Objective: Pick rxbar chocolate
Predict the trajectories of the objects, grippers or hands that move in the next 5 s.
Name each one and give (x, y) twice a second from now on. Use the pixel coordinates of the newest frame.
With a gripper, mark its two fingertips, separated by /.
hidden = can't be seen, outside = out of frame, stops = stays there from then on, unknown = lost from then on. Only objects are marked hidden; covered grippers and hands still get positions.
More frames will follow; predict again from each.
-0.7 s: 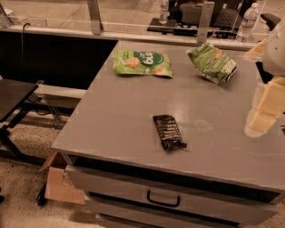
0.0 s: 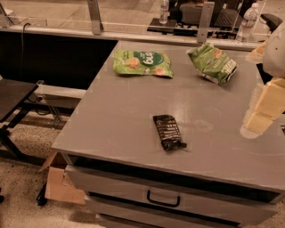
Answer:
robot gripper: (246, 134)/(247, 58) (223, 141)/(242, 76) (200, 147)/(236, 94) (182, 153)/(230, 109) (172, 155)/(222, 117) (162, 157)/(213, 125) (154, 161)/(206, 131) (146, 167)/(198, 135) (141, 161)/(189, 133) (143, 149)/(182, 129) (150, 143)/(176, 128)

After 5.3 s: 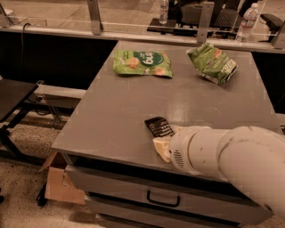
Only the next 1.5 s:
black rxbar chocolate bar: (164, 134) (148, 122) (139, 106) (132, 89)
robot gripper: (155, 140)/(172, 128) (140, 127)/(156, 118) (132, 113)/(148, 102) (129, 98)/(142, 84)

